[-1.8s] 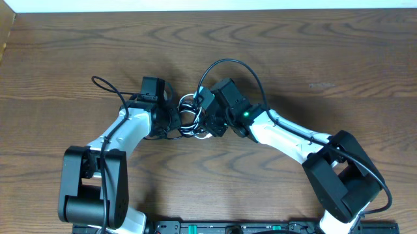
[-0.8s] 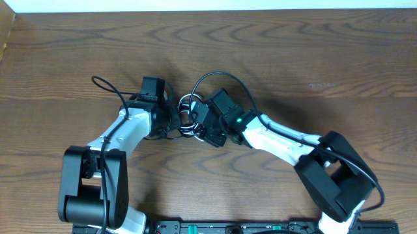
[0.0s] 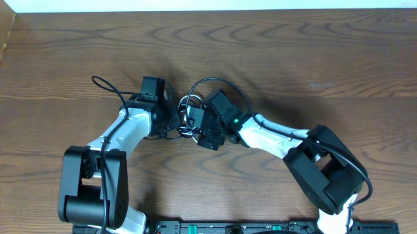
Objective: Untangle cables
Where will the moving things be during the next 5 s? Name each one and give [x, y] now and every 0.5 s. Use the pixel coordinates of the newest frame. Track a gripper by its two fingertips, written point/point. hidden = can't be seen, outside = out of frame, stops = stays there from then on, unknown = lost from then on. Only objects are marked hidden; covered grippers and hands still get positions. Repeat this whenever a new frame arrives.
white cable: [190, 119] [189, 120] [189, 125] [190, 126] [189, 125] [190, 125] [191, 125] [194, 127] [195, 129] [191, 126] [189, 122]
black cable: [186, 123] [184, 124] [184, 127] [184, 127] [184, 127] [185, 127] [186, 127] [189, 130] [191, 131] [187, 130] [184, 127]
robot's left gripper: [170, 124]/[178, 121] [170, 124]/[178, 121] [170, 124]/[178, 121] [170, 123]/[178, 120] [170, 115]/[178, 112] [173, 120]/[180, 117] [174, 121]/[181, 118] [182, 122]/[189, 120] [180, 122]/[188, 120] [175, 124]/[182, 122] [173, 124]/[181, 122]
robot's right gripper: [199, 141]/[206, 115] [196, 138]/[201, 119] [202, 144]/[205, 130] [202, 150]/[207, 131] [201, 145]/[209, 122] [204, 141]/[213, 120] [203, 141]/[211, 122] [204, 144]/[211, 129] [204, 147]/[210, 132] [203, 143]/[207, 133] [207, 139]/[207, 138]

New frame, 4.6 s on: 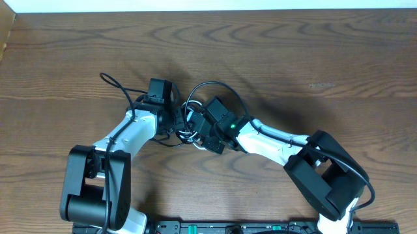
white cable: [190, 125] [188, 121] [187, 121] [185, 121] [184, 120] [184, 118] [185, 121] [189, 123] [192, 121] [190, 125] [189, 127]
black cable: [186, 129] [184, 126] [182, 126] [181, 126] [180, 124] [181, 122] [182, 126] [191, 129] [196, 129] [195, 133] [193, 135]
robot's left gripper: [174, 124]/[182, 123] [173, 124]/[181, 122] [171, 123]/[179, 122] [170, 123]/[178, 121] [168, 123]/[175, 121] [166, 123]/[173, 121] [167, 124]/[174, 122] [163, 124]/[170, 122] [161, 124]/[168, 122] [164, 123]/[170, 121] [165, 125]/[173, 123]
robot's right gripper: [204, 141]/[206, 135] [206, 141]/[208, 137] [200, 143]/[207, 125] [197, 142]/[204, 127] [194, 136]/[197, 131] [198, 135]/[198, 135] [210, 145]/[210, 145] [238, 140]/[238, 140] [250, 135]/[251, 134] [243, 136]/[249, 130] [230, 146]/[237, 137]

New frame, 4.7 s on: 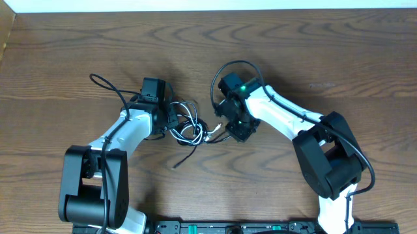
black cable: [195, 135] [192, 135] [189, 135] [188, 134] stops
robot's right gripper: [237, 139]/[243, 133] [220, 151]/[225, 141] [206, 159]/[209, 147] [200, 153]/[204, 141] [202, 147]/[206, 134] [199, 147]/[203, 135] [194, 143]/[199, 130] [194, 143]/[198, 130] [196, 138]/[202, 125] [208, 131]/[214, 121] [211, 144]/[216, 137]

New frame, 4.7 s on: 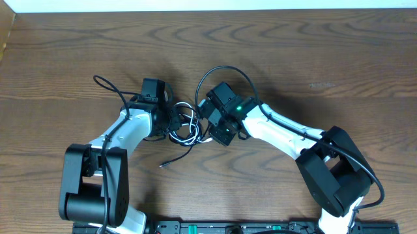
white cable: [186, 127] [186, 128] [185, 128] [184, 129] [180, 129] [180, 129] [179, 129] [177, 129] [173, 129] stops
black cable: [186, 133] [185, 133] [185, 133] [182, 133] [179, 133] [179, 133] [177, 133] [175, 133] [170, 133] [168, 132] [167, 131]
robot's left gripper: [170, 126]/[177, 123] [170, 126]/[177, 123] [170, 125]/[177, 123] [170, 125]/[177, 123] [167, 125]/[174, 123] [165, 125]/[175, 122] [159, 127]/[174, 122] [154, 138]/[169, 132] [154, 144]/[163, 138] [150, 145]/[157, 141] [142, 150]/[148, 145]
robot's right gripper: [214, 136]/[218, 130] [205, 146]/[209, 139] [201, 144]/[206, 136] [197, 148]/[202, 137] [196, 150]/[199, 138] [195, 150]/[199, 137] [193, 151]/[197, 136] [191, 151]/[193, 136] [185, 151]/[187, 135] [182, 152]/[183, 136] [177, 152]/[178, 137]

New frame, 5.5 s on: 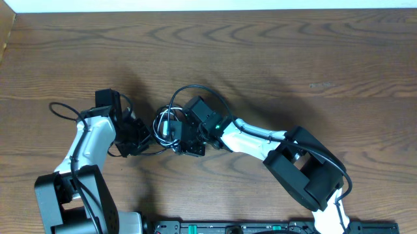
white cable: [169, 129] [170, 131] [170, 131] [170, 131] [171, 131] [175, 133] [177, 133] [182, 127] stops
black cable: [167, 130] [168, 132] [169, 133] [169, 133] [169, 133] [172, 134] [174, 134] [179, 128] stops
robot's left gripper: [149, 145]/[155, 140] [152, 139]/[155, 136] [149, 141]/[152, 138] [148, 135]/[151, 132] [151, 132]/[154, 129] [155, 133]/[157, 130] [152, 147]/[160, 140] [157, 149]/[166, 142] [158, 144]/[164, 138] [149, 139]/[154, 134] [153, 142]/[161, 135]
robot's right gripper: [177, 153]/[178, 139] [180, 143]/[183, 128] [189, 137]/[193, 123] [189, 137]/[194, 123] [189, 137]/[194, 123] [190, 138]/[195, 126] [195, 153]/[197, 135] [200, 146]/[200, 145] stops

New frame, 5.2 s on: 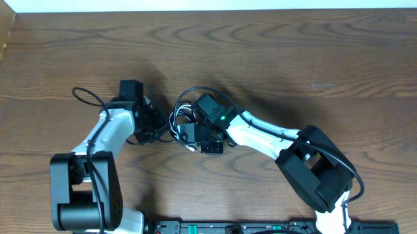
robot's left gripper: [163, 133]/[168, 128] [164, 126]/[171, 121] [163, 132]/[170, 126] [164, 126]/[170, 122] [155, 131]/[161, 128] [162, 132]/[172, 127] [165, 124]/[174, 119] [168, 122]/[178, 117] [165, 125]/[175, 121] [166, 128]/[176, 123] [160, 128]/[170, 124]

